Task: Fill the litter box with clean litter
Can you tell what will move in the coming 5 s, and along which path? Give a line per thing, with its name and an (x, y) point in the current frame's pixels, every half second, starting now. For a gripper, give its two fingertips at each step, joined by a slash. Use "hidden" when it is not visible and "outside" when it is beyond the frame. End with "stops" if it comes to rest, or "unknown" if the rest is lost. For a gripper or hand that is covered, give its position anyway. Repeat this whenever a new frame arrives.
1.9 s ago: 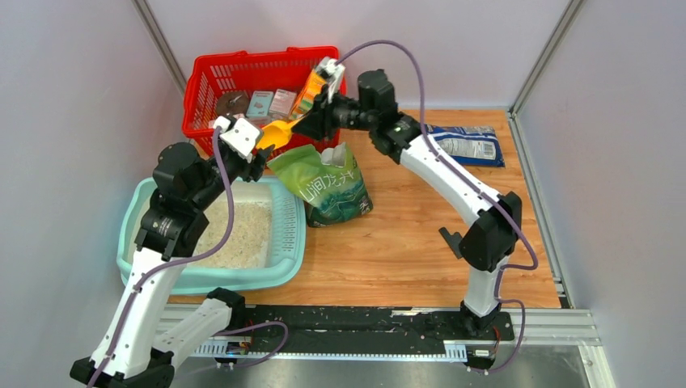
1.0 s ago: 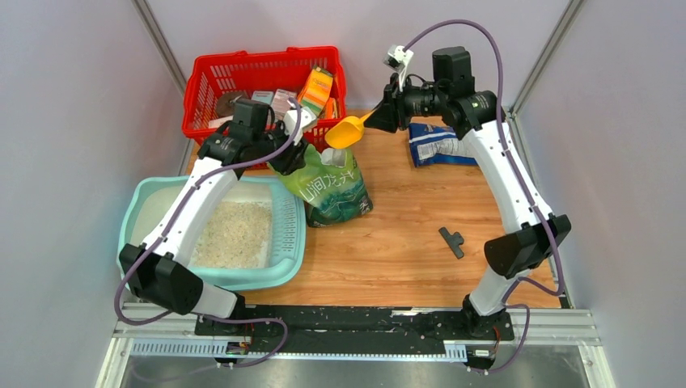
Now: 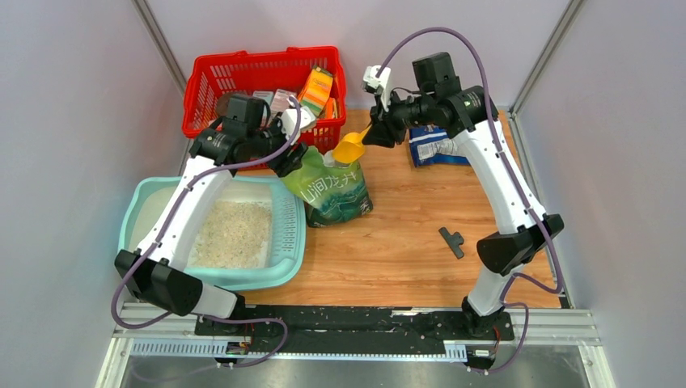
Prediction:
yellow plastic scoop: (354, 145) (357, 153) (362, 165) hidden hidden hidden hidden (382, 159) (381, 162) (379, 159) (377, 156)
green litter bag: (329, 187) (332, 188) (338, 192) (342, 195) (343, 194) (342, 192) (344, 185) stops
robot's left gripper: (290, 149)/(302, 165) (307, 170)/(308, 172) (321, 180)/(321, 180) (327, 180)/(327, 180) (330, 175)/(330, 175) (330, 166)/(330, 166) (331, 153)/(331, 153) (331, 154)/(331, 154) (329, 158)/(329, 158) (325, 152)/(325, 152) (326, 153)/(326, 153)
robot's right gripper: (365, 141)/(367, 134) (368, 149)/(369, 141) (369, 163)/(372, 157) (366, 172)/(373, 168) (360, 177)/(365, 174) (361, 168)/(365, 168) (385, 147)/(387, 150) (395, 146)/(397, 151) (397, 152)/(398, 157) (397, 146)/(397, 150) (399, 145)/(400, 149)

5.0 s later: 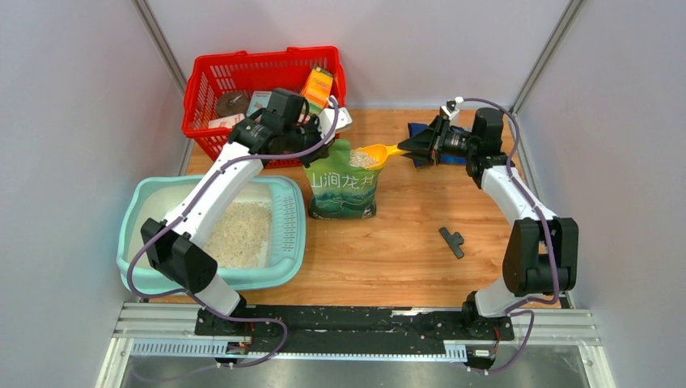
yellow plastic scoop: (377, 155) (375, 149) (375, 145) (373, 140) (353, 153) (296, 169) (251, 178) (229, 191) (267, 144) (360, 165) (420, 194)
green litter bag: (343, 181) (338, 179) (336, 178) (333, 177) stops
robot's left gripper: (326, 153)/(326, 153) (321, 151)/(321, 151) (318, 151)/(318, 151) (317, 150)/(317, 150) (313, 116)/(323, 130) (243, 91)/(265, 107) (213, 126)/(238, 141) (214, 129)/(240, 144) (231, 109)/(256, 126) (266, 116)/(284, 134) (297, 128)/(310, 147)
robot's right gripper: (400, 144)/(400, 149) (403, 139)/(405, 142) (404, 134)/(404, 139) (403, 130)/(402, 134) (386, 136)/(386, 141) (319, 150)/(320, 154) (265, 162)/(269, 163) (239, 182)/(242, 177) (281, 141)/(284, 135) (434, 100)/(440, 100) (432, 185)/(435, 189)

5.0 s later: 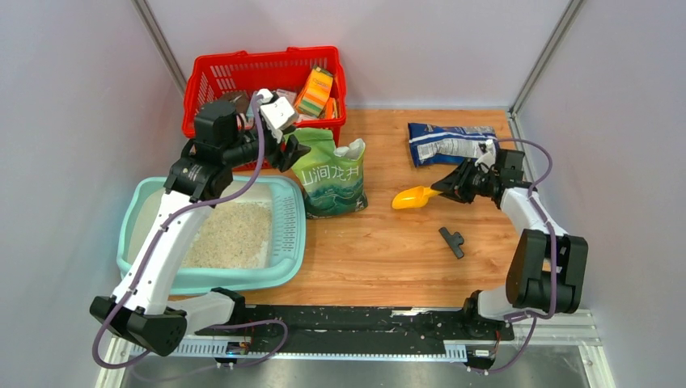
yellow plastic scoop: (419, 196) (441, 188) (447, 187) stops
green litter bag: (330, 176) (330, 176) (330, 176) (330, 176) (330, 177) (334, 185) (341, 188) (353, 193) (370, 213) (369, 209) (372, 184)
robot's left gripper: (298, 129)/(310, 148) (300, 131)/(313, 150) (292, 128)/(305, 148) (291, 117)/(303, 136) (307, 145)/(308, 150) (315, 169)/(315, 169) (328, 172)/(328, 172) (349, 173)/(349, 173) (356, 184)/(356, 184) (359, 172)/(359, 172) (366, 162)/(366, 162)
robot's right gripper: (433, 186)/(436, 190) (463, 166)/(481, 180) (422, 148)/(447, 148) (358, 141)/(380, 141) (350, 149)/(369, 151) (363, 159)/(373, 159) (391, 171)/(391, 171) (398, 166)/(420, 161) (404, 181)/(422, 168) (411, 223)/(424, 198) (409, 218)/(423, 193)

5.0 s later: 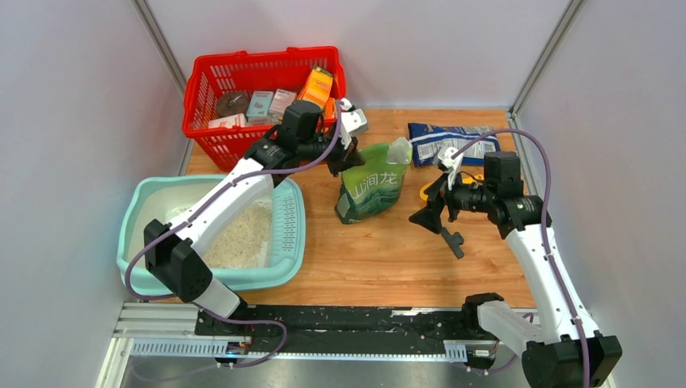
green litter bag: (372, 182) (366, 193) stops
robot's left gripper: (366, 162)/(366, 162) (359, 170)/(359, 170) (352, 154)/(356, 170) (311, 112)/(324, 125) (318, 120)/(328, 129) (325, 128)/(333, 136) (350, 142)/(356, 150) (366, 147)/(371, 155) (380, 152)/(384, 160) (387, 158)/(389, 164) (392, 162)/(394, 166)
robot's right gripper: (409, 218)/(423, 193) (411, 195)/(423, 170) (402, 202)/(409, 176) (391, 182)/(396, 159) (388, 187)/(391, 163) (391, 194)/(394, 173) (386, 195)/(390, 175) (381, 190)/(385, 173) (382, 188)/(384, 178) (382, 182)/(383, 175) (384, 181)/(385, 173)

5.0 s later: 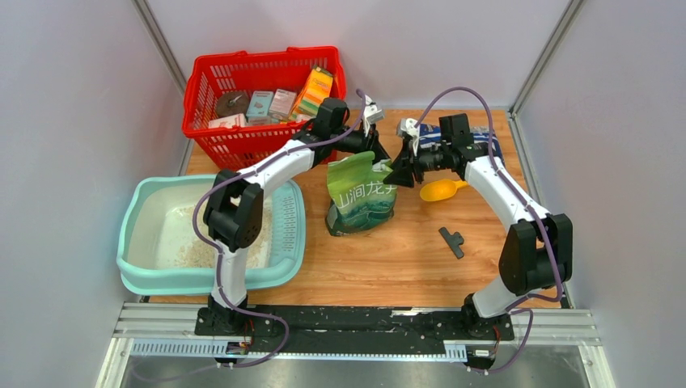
robot's left gripper: (392, 162)/(393, 166) (393, 164)/(394, 166) (392, 160)/(393, 162) (391, 160)/(392, 161) (393, 162)/(393, 163) (394, 166)/(394, 167) (385, 160)/(387, 163) (347, 132)/(353, 136) (321, 167)/(327, 175) (328, 175)/(335, 186) (327, 176)/(334, 187)
robot's right gripper: (383, 181)/(384, 173) (387, 181)/(390, 170) (387, 179)/(390, 163) (387, 175)/(390, 162) (390, 174)/(393, 160) (388, 172)/(392, 157) (384, 170)/(385, 159) (380, 169)/(379, 161) (379, 171)/(378, 162) (375, 173)/(375, 169) (381, 169)/(381, 169)

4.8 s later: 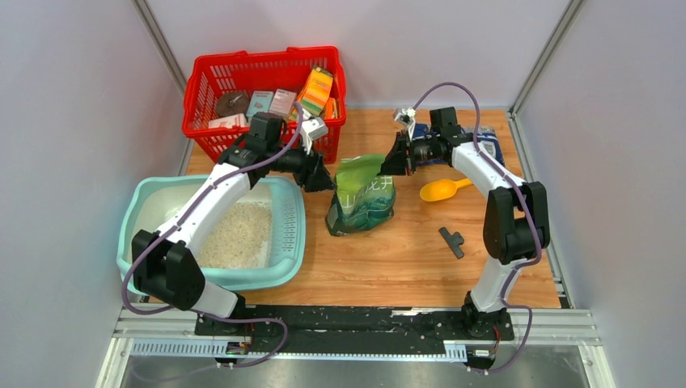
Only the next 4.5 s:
green litter bag: (361, 195) (373, 194) (378, 194) stops
robot's left gripper: (330, 176)/(337, 187) (331, 167)/(341, 182) (346, 160)/(356, 177) (357, 169)/(363, 189) (366, 169)/(368, 171) (365, 168)/(367, 170) (366, 179)/(369, 181) stops
robot's right gripper: (376, 171)/(376, 171) (394, 174)/(394, 174) (396, 175)/(396, 175) (396, 174)/(397, 174) (399, 176)/(399, 176) (400, 176)/(400, 176) (398, 183)/(397, 181) stops

